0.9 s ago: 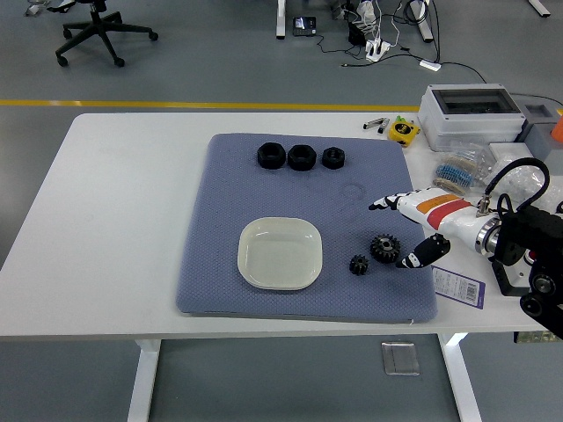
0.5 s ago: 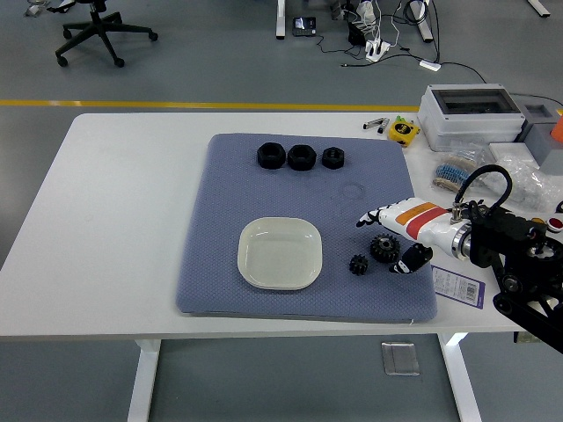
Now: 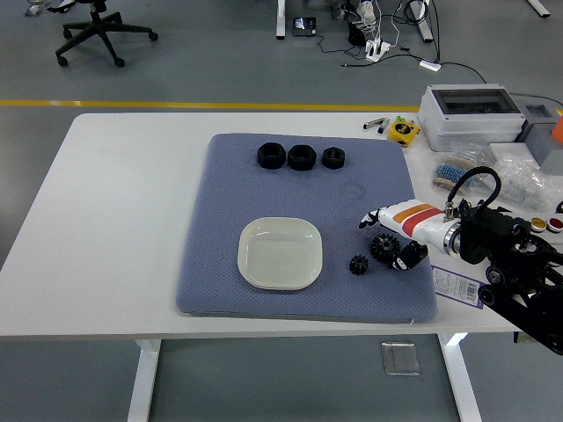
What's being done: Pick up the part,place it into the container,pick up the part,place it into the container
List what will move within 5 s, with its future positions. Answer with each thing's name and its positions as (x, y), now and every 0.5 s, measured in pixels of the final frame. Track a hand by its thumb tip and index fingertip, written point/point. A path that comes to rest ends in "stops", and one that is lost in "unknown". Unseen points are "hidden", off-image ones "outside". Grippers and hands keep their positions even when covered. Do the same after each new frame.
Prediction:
large black gear: (384, 248) (385, 247) (385, 243) (343, 230) (283, 245) (274, 263) stops
small black gear: (358, 265) (358, 265) (358, 265) (358, 265) (358, 265) (358, 265) (358, 265) (358, 265) (358, 265) (355, 264) (346, 255)
white and black robot hand: (393, 266)/(360, 227) (395, 266)/(376, 236) (391, 260)/(376, 231) (347, 251)/(332, 220) (290, 265)/(272, 233) (292, 270)/(256, 209) (336, 252)/(309, 193) (355, 273)/(339, 237) (362, 278)/(353, 253) (360, 274)/(353, 255) (350, 266)/(344, 247)

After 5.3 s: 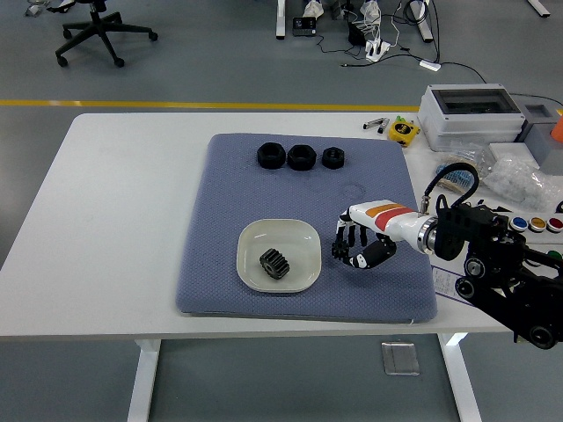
small black gear: (340, 250) (284, 215) (289, 226) (285, 237) (278, 247) stops
white and black robot hand: (345, 260)/(339, 243) (289, 228)/(283, 207) (293, 232)/(283, 206) (301, 217)/(294, 178) (309, 197)/(305, 143) (346, 134)/(355, 95) (450, 120)/(424, 114) (480, 124)/(453, 135) (479, 128)/(452, 140) (475, 130)/(447, 143) (480, 142)/(453, 149)

